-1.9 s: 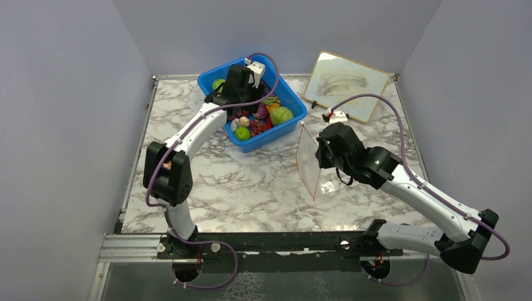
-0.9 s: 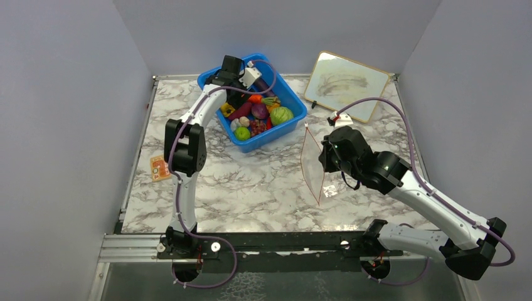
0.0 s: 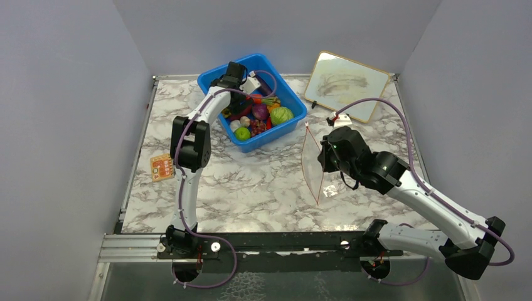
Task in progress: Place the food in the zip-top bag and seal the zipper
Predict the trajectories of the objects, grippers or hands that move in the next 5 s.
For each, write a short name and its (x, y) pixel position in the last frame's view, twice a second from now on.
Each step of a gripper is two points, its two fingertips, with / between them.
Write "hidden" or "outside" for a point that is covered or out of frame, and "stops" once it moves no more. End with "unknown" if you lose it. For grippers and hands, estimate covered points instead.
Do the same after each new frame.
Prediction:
clear zip-top bag with red zipper: (318, 167) (318, 167) (318, 169) (315, 169) (306, 167) (300, 164) (298, 162) (296, 157) (293, 151) (289, 146) (284, 152)
yellow bell pepper: (230, 106) (230, 106) (234, 106) (240, 99) (255, 110) (270, 125) (285, 144) (290, 154) (287, 156) (283, 158) (283, 167)
robot's left gripper: (222, 98)/(233, 112) (220, 104)/(229, 116) (228, 101)/(237, 110) (231, 94)/(243, 100) (247, 110)/(258, 114) (263, 127)/(269, 131) (288, 152)/(291, 158) (284, 159)/(289, 164) (279, 162)/(285, 166) (275, 158)/(284, 163) (262, 147)/(277, 157)
robot's right gripper: (320, 157)/(320, 157) (319, 157)/(319, 157) (318, 159)/(319, 159) (315, 158)/(315, 158) (306, 158)/(306, 158) (300, 154)/(301, 154) (297, 152)/(298, 152) (300, 151)/(301, 151) (297, 150)/(298, 150) (288, 153)/(289, 153) (290, 156)/(290, 156)

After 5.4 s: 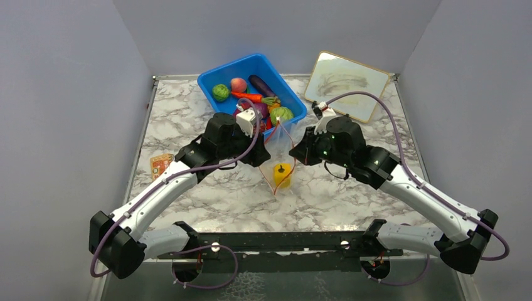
clear zip-top bag with red zipper: (280, 156) (287, 158) (297, 157) (313, 161) (318, 171) (315, 176) stops
yellow bell pepper: (283, 175) (291, 173) (299, 171) (325, 175) (333, 180) (329, 182) stops
robot's left gripper: (260, 150)/(270, 156) (262, 150)/(262, 150) (270, 147)/(279, 151) (264, 132)/(275, 138) (257, 116)/(269, 122) (258, 104)/(272, 112) (272, 104)/(288, 111) (273, 111)/(288, 117) (275, 111)/(285, 115) (272, 104)/(283, 108) (265, 104)/(277, 108)
robot's right gripper: (290, 152)/(291, 152) (314, 144)/(314, 144) (314, 150)/(315, 150) (340, 139)/(340, 139) (321, 161)/(322, 161) (316, 160)/(316, 160) stops

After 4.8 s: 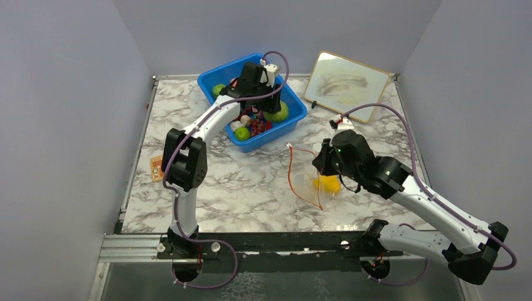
clear zip-top bag with red zipper: (314, 177) (310, 176) (308, 175) (305, 175) (302, 173) (292, 169) (286, 168) (289, 173) (296, 178) (299, 178) (302, 178)
yellow bell pepper: (327, 183) (325, 183) (322, 183) (319, 183) (313, 183) (306, 186) (303, 187) (305, 182) (311, 176) (315, 180) (317, 180)
large green cabbage: (276, 111) (272, 112) (271, 128) (276, 149) (283, 164) (282, 164) (281, 173) (287, 181) (297, 184) (301, 185) (303, 186)
robot's left gripper: (268, 104)/(279, 108) (261, 100)/(273, 104) (260, 124)/(270, 130) (268, 145)/(273, 151) (275, 157)/(280, 162) (274, 157)/(282, 161) (272, 157)/(283, 162) (269, 148)/(283, 156) (255, 133)/(271, 140) (254, 111)/(271, 118) (257, 107)/(272, 113)
robot's right gripper: (314, 161)/(314, 161) (310, 158)/(311, 158) (307, 158)/(308, 158) (306, 157)/(306, 157) (303, 156)/(304, 156) (297, 156)/(297, 156) (296, 157)/(296, 157) (297, 158)/(298, 158) (306, 159)/(307, 159) (312, 160)/(313, 160) (315, 160)/(316, 160)

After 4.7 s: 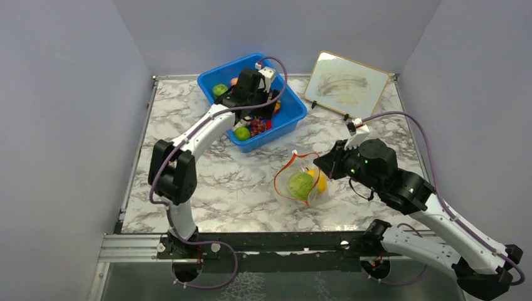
round purple onion: hidden (260, 111) (260, 111) (260, 110) (259, 109) (261, 120) (266, 143) (275, 154) (284, 165) (279, 177) (279, 181)
robot's left gripper: (256, 105)/(273, 112) (255, 106)/(271, 113) (253, 105)/(269, 112) (254, 109)/(266, 114) (253, 104)/(267, 108) (252, 114)/(266, 118) (258, 137)/(268, 143) (273, 161)/(278, 169) (280, 163)/(287, 169) (278, 161)/(289, 169) (265, 152)/(278, 160)
robot's right gripper: (315, 160)/(316, 160) (315, 160)/(316, 160) (312, 161)/(313, 161) (314, 161)/(314, 161) (312, 160)/(312, 160) (309, 159)/(309, 159) (307, 159)/(308, 159) (305, 158)/(306, 158) (302, 159)/(302, 159) stops

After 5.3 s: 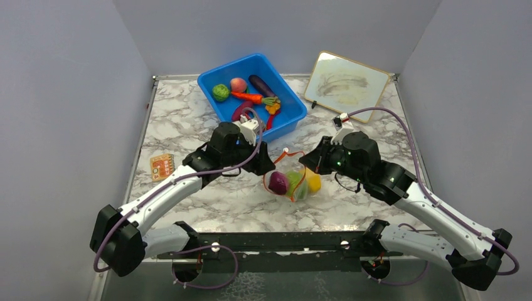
clear zip-top bag with red zipper: (293, 176) (292, 173) (290, 167) (295, 170) (299, 173) stops
yellow bell pepper: (312, 182) (306, 179) (293, 174) (304, 175) (314, 176) (321, 177) stops
large green cabbage: (295, 185) (293, 183) (288, 177) (295, 180) (303, 182) stops
round purple onion: (278, 183) (282, 185) (287, 186) (288, 186) stops
robot's left gripper: (264, 160)/(275, 166) (276, 163)/(276, 163) (281, 152)/(281, 152) (279, 153)/(279, 153) (271, 144)/(280, 148) (254, 115)/(269, 119) (243, 102)/(258, 107) (237, 102)/(253, 108) (239, 111)/(251, 116) (240, 108)/(250, 112) (241, 104)/(252, 107)
robot's right gripper: (300, 159)/(300, 159) (304, 156)/(304, 156) (307, 155)/(307, 155) (310, 155)/(311, 155) stops

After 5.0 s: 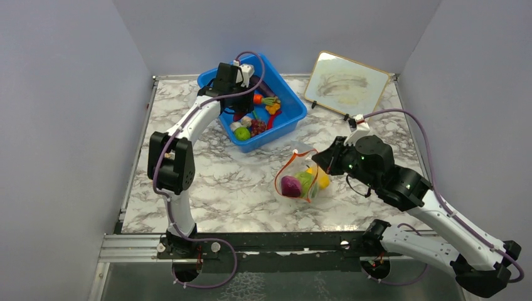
dark red sweet potato: (242, 110) (252, 128) (262, 147) (275, 167) (284, 180) (283, 185) (282, 187) (283, 188) (284, 187) (285, 185) (286, 183)
robot's left gripper: (242, 106)/(252, 108) (248, 120)/(257, 122) (259, 141)/(266, 145) (282, 166)/(288, 171) (291, 180)/(297, 185) (292, 175)/(305, 185) (286, 165)/(299, 176) (265, 160)/(273, 178) (262, 180)/(262, 200) (267, 183)/(268, 191) (272, 176)/(272, 182)
robot's right gripper: (313, 156)/(314, 156) (310, 157)/(310, 157) (305, 157)/(306, 157) stops

